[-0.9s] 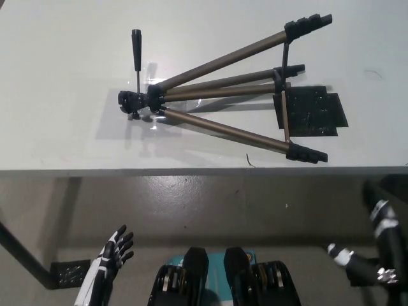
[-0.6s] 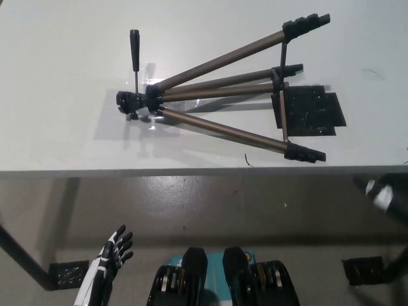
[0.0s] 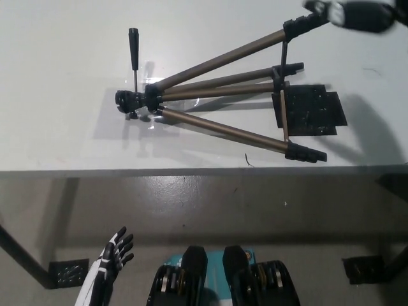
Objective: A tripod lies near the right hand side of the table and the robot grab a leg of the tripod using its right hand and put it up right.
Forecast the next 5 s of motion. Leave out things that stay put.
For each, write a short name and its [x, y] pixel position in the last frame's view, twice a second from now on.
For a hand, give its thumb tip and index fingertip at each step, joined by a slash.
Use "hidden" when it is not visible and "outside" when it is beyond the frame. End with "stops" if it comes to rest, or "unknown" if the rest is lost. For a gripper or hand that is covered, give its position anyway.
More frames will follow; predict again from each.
bronze and black tripod: [231, 91] [231, 91] [231, 91] [253, 88] [258, 90] [252, 72] [247, 35] [247, 9] [247, 30] [245, 41] [244, 41]
left robot hand: [110, 243]/[125, 228] [108, 244]/[124, 228] [107, 239]/[122, 222] [106, 238]/[122, 220] [107, 239]/[122, 223] [109, 243]/[125, 226] [115, 253]/[131, 236] [119, 265]/[134, 249] [118, 274]/[135, 256] [118, 277]/[135, 259] [119, 279]/[135, 261]
right robot hand: [305, 4]/[354, 0] [214, 28]/[229, 0] [200, 69]/[168, 22] [262, 66]/[246, 36] [272, 68]/[259, 44] [264, 54]/[252, 24] [267, 18]/[260, 5] [275, 4]/[277, 0] [278, 52]/[277, 39] [268, 74]/[293, 45] [246, 74]/[302, 20]

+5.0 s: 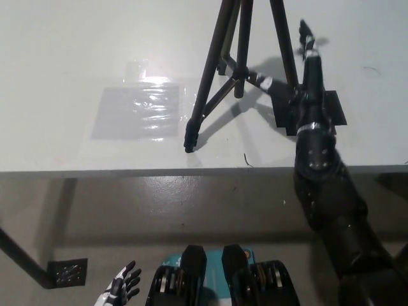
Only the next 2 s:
left robot hand: [119, 279]/[135, 261] [119, 281]/[135, 265] [119, 281]/[135, 265] [114, 273]/[130, 256] [111, 268]/[127, 251]
right robot hand: [246, 74]/[302, 20] [271, 17]/[337, 0] [295, 161]/[360, 91] [295, 242]/[347, 182] [296, 290]/[340, 236]

